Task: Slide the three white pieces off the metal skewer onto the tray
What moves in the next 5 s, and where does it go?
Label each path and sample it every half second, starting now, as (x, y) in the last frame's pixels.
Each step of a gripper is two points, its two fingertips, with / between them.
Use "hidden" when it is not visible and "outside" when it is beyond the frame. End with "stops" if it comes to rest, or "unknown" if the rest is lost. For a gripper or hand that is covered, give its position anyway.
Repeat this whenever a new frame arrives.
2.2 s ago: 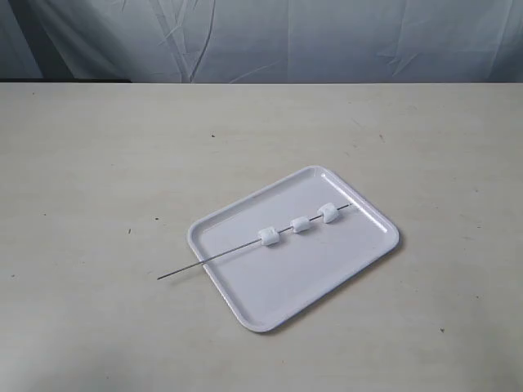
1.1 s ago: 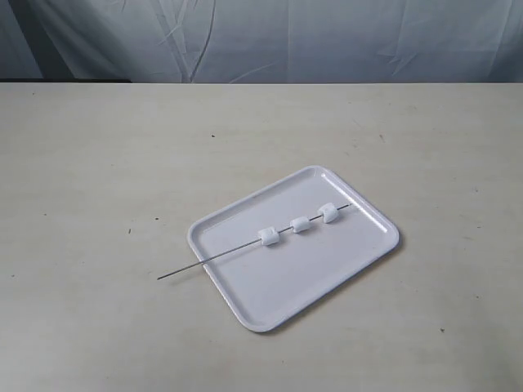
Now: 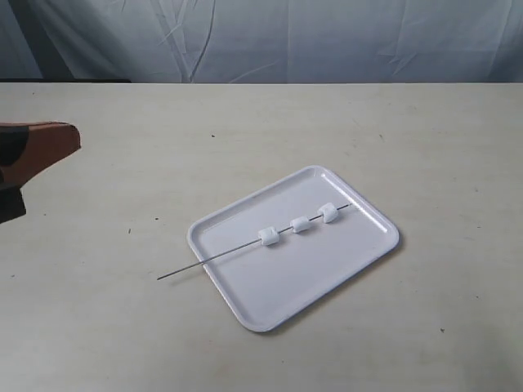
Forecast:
robot's left gripper: (73, 135)/(73, 135) (105, 136)/(105, 136) (155, 179)/(155, 179) (188, 190)/(206, 198) (216, 207)/(235, 216) (228, 243)/(245, 256) (245, 192)/(262, 204) (240, 164)/(257, 177) (210, 211)/(231, 226) (209, 230)/(228, 249) (211, 206)/(235, 231)

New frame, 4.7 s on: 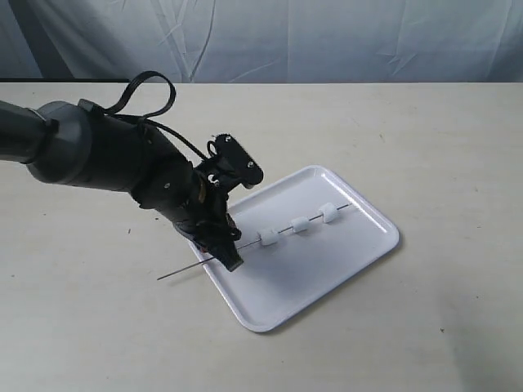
white tray: (293, 247) (293, 247) (293, 247) (285, 238) stops
thin metal skewer: (254, 242) (254, 242) (254, 242) (245, 235) (234, 227) (226, 219) (226, 209) (227, 198) (271, 199) (296, 203) (306, 208)
white marshmallow: (328, 212) (328, 212) (328, 212) (312, 195) (313, 183) (314, 169) (318, 145) (323, 122) (350, 100) (364, 92) (375, 92)
white marshmallow: (300, 225) (300, 225) (300, 225) (288, 211) (286, 199) (285, 186) (287, 167) (290, 148) (322, 134) (342, 130) (352, 132)
white marshmallow: (269, 236) (269, 236) (269, 236) (260, 227) (254, 217) (250, 206) (250, 192) (251, 178) (290, 175) (314, 175) (324, 179)
robot's left gripper: (212, 224)/(227, 245) (226, 218)/(251, 242) (219, 247)/(241, 272) (227, 255)/(229, 257) (215, 256)/(216, 257) (204, 247)/(206, 249) (210, 240)/(211, 241) (199, 224)/(201, 225) (260, 233)/(262, 234) (297, 241)/(299, 242) (305, 250)/(307, 250)
robot's right gripper: outside outside outside outside outside outside outside (407, 122)/(430, 140) (387, 113)/(406, 146) (367, 90)/(380, 129) (363, 74)/(370, 102)

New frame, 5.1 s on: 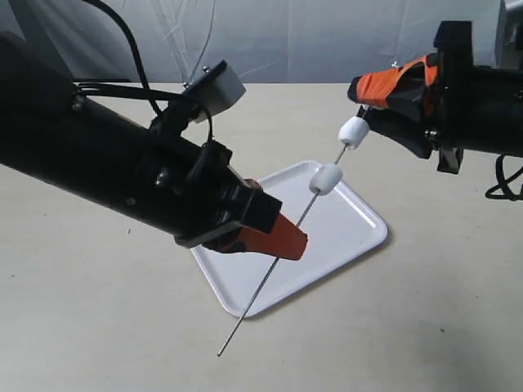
thin metal skewer: (307, 209) (293, 200) (293, 216) (291, 219) (289, 219) (287, 219) (288, 272) (201, 234) (225, 222) (243, 247) (264, 235)
white marshmallow: (377, 92) (348, 82) (352, 97) (349, 98) (341, 94) (333, 90) (360, 38) (341, 128) (334, 166) (316, 219) (300, 211)
white marshmallow: (354, 132) (330, 122) (333, 137) (330, 138) (324, 136) (318, 133) (327, 207) (239, 168) (255, 154) (266, 179) (278, 162)
white marshmallow: (326, 180) (308, 170) (310, 184) (308, 186) (305, 184) (302, 182) (297, 259) (217, 208) (237, 197) (254, 216) (272, 202)
robot's left gripper: (306, 249)/(308, 250) (296, 240)/(298, 240) (296, 255)/(298, 255) (292, 250)/(294, 251) (292, 247)/(294, 247) (294, 268)/(296, 269) (264, 352)/(266, 353) (194, 272)/(196, 273) (221, 265)/(222, 266) (243, 280)/(245, 281) (275, 269)/(277, 269)
robot's right gripper: (347, 85)/(356, 112) (322, 71)/(335, 102) (336, 79)/(345, 96) (335, 77)/(344, 94) (334, 84)/(337, 89) (333, 86)/(336, 90) (354, 44)/(357, 47) (335, 133)/(338, 135) (320, 159)/(338, 174) (311, 167)/(335, 187) (257, 155)/(276, 178)

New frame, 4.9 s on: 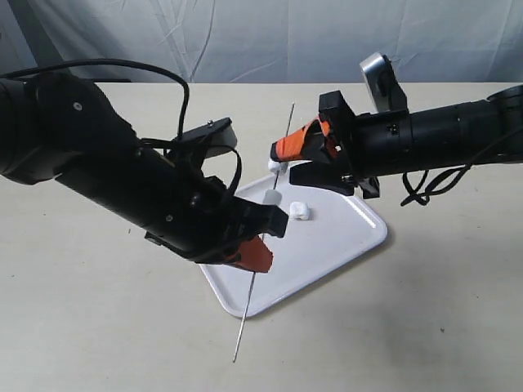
thin metal skewer: (264, 233) (264, 244) (264, 255) (241, 285) (238, 254) (230, 218) (258, 203) (271, 213) (278, 229) (279, 278) (246, 263)
white marshmallow: (278, 164) (277, 154) (275, 143) (294, 130) (297, 190) (271, 231) (266, 238) hidden hidden hidden hidden
white marshmallow: (272, 200) (270, 211) (269, 222) (247, 261) (243, 231) hidden (261, 176) (266, 169) (272, 160) (284, 147) (290, 147)
robot's left gripper: (270, 265)/(272, 265) (277, 270)/(279, 270) (275, 306)/(277, 306) (242, 383)/(244, 384) (238, 291)/(240, 291) (229, 256)/(230, 255) (280, 237)/(281, 236) (298, 207)/(299, 206) (294, 219)/(295, 218) (292, 328)/(294, 327) (254, 338)/(256, 338)
robot's right gripper: (270, 151)/(288, 176) (263, 162)/(269, 168) (260, 140)/(265, 145) (287, 114)/(292, 118) (289, 157)/(314, 165) (264, 152)/(288, 167) (250, 149)/(272, 168) (252, 154)/(267, 167) (257, 158)/(264, 163) (272, 145)/(278, 149) (289, 148)/(294, 150)

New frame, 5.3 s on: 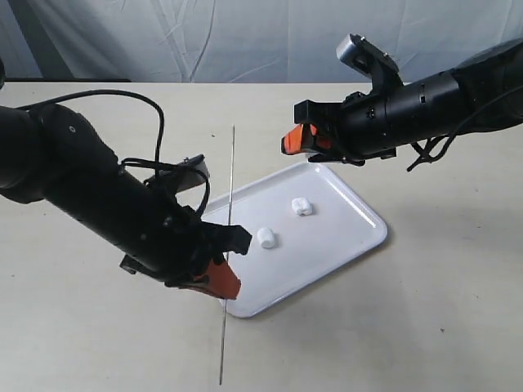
thin metal skewer: (227, 255) (202, 254) (217, 236) (219, 231) (234, 251) (261, 243) (269, 241) (276, 239) stops
white marshmallow: (266, 238) (266, 238) (266, 238) (266, 238) (266, 238) (270, 236) (276, 234) (282, 232) stops
white marshmallow: (294, 147) (282, 209) stops
robot's left gripper: (238, 296)/(240, 296) (209, 293)/(211, 293) (235, 269)/(237, 269) (238, 258)/(239, 257) (252, 273)/(253, 272) (256, 271)/(267, 257) (245, 248)/(247, 247) (54, 115)/(55, 115) outside outside outside
robot's right gripper: (282, 148)/(308, 157) (281, 170)/(315, 180) (297, 114)/(333, 117) (309, 54)/(349, 56) (307, 49)/(348, 53) (306, 50)/(347, 54) (306, 51)/(346, 54) (449, 19)/(449, 19) outside outside outside

